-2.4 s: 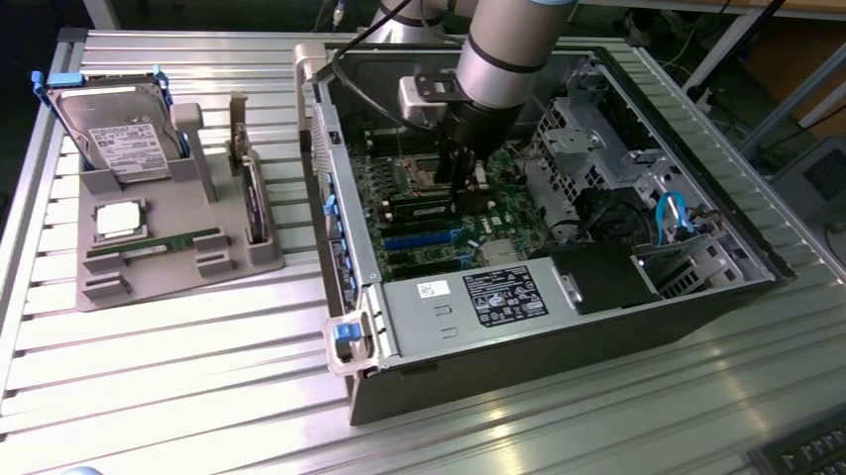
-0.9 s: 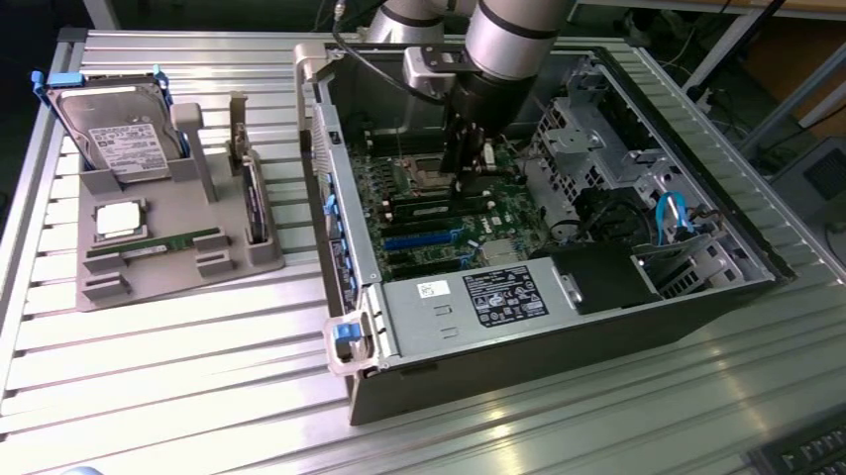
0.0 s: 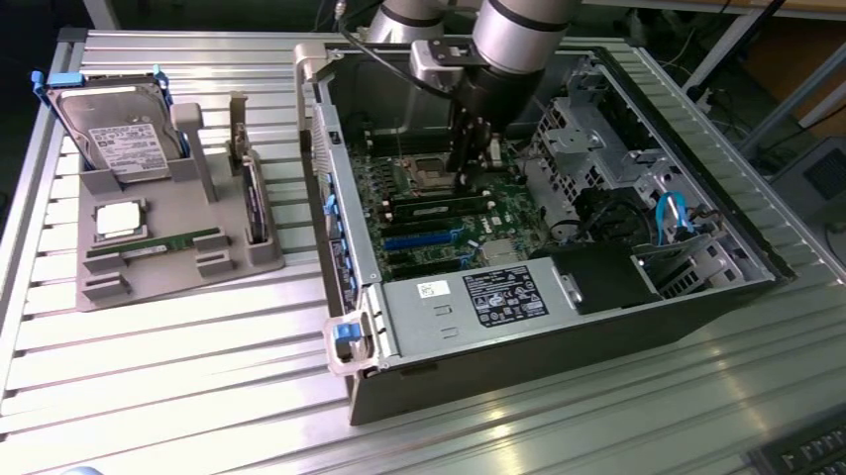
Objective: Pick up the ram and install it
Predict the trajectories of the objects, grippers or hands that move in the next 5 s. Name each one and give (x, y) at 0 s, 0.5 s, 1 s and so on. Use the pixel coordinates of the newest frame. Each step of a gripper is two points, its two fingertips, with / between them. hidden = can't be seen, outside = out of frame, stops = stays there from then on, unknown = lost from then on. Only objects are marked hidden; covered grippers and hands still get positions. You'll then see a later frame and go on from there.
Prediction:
robot gripper: (460, 187)/(457, 182) (477, 185)/(474, 180) (492, 182)/(490, 177) (496, 176)/(493, 171) (491, 175)/(489, 169) (482, 175)/(479, 170) (477, 175)/(475, 170) (474, 175)/(471, 170) stops

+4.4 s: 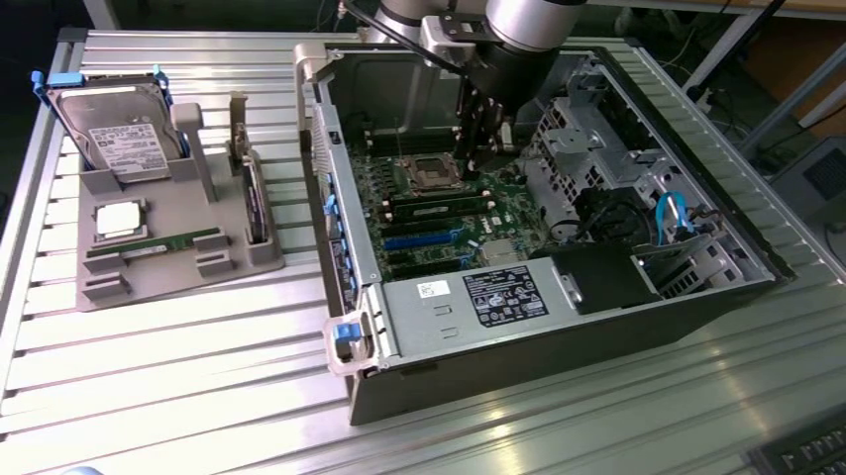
robot gripper: (468, 175)/(465, 170) (471, 173)/(468, 167) (474, 170)/(471, 165) (479, 167)/(476, 162) (494, 166)/(491, 161) (495, 171)/(492, 166) (491, 178)/(489, 173) (487, 187)/(485, 182) (485, 192)/(482, 187) (483, 197)/(481, 192) (482, 200)/(480, 194)

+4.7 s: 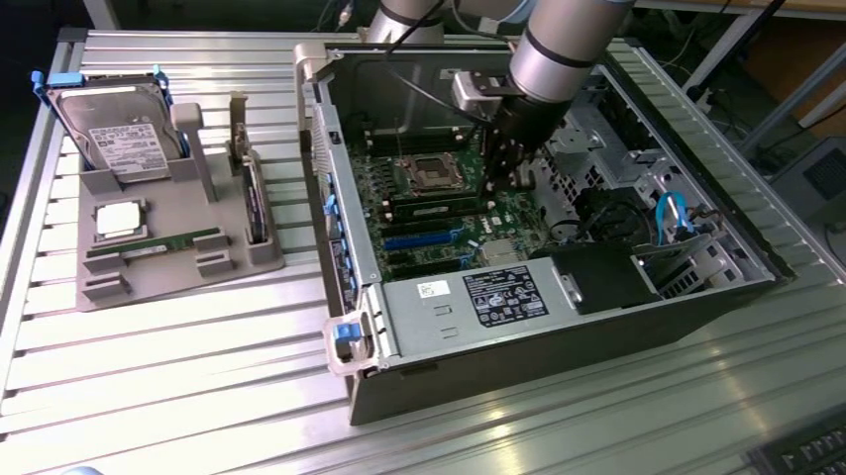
robot gripper: (482, 199)/(480, 194) (482, 200)/(479, 195) (482, 201)/(479, 196) (481, 202)/(478, 197) (484, 197)/(481, 191) (473, 196)/(471, 190) (460, 196)/(458, 191) (446, 198)/(443, 193) (439, 198)/(436, 193) (432, 199)/(430, 193) (426, 199)/(423, 194)

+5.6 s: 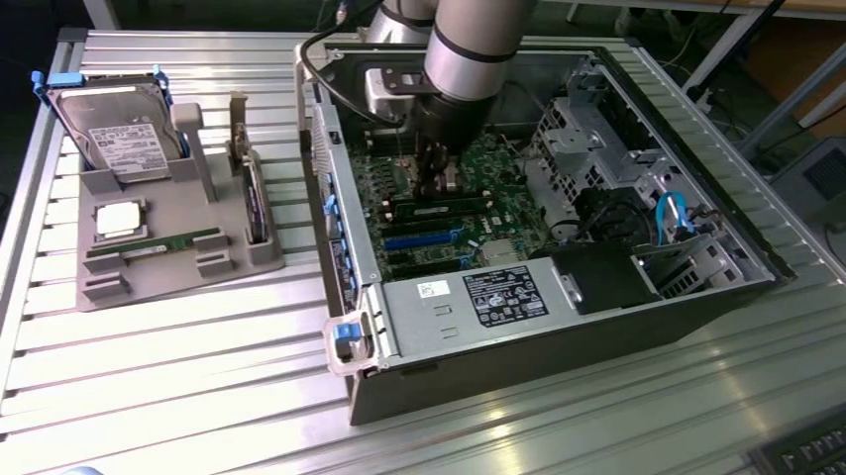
robot gripper: (419, 199)/(416, 194) (411, 199)/(408, 194) (410, 200)/(408, 195) (409, 203)/(407, 198) (408, 207)/(406, 202) (409, 208)/(406, 203) (409, 205)/(407, 199) (415, 200)/(412, 194) (423, 194)/(420, 189) (438, 181)/(435, 175) (450, 174)/(447, 169)

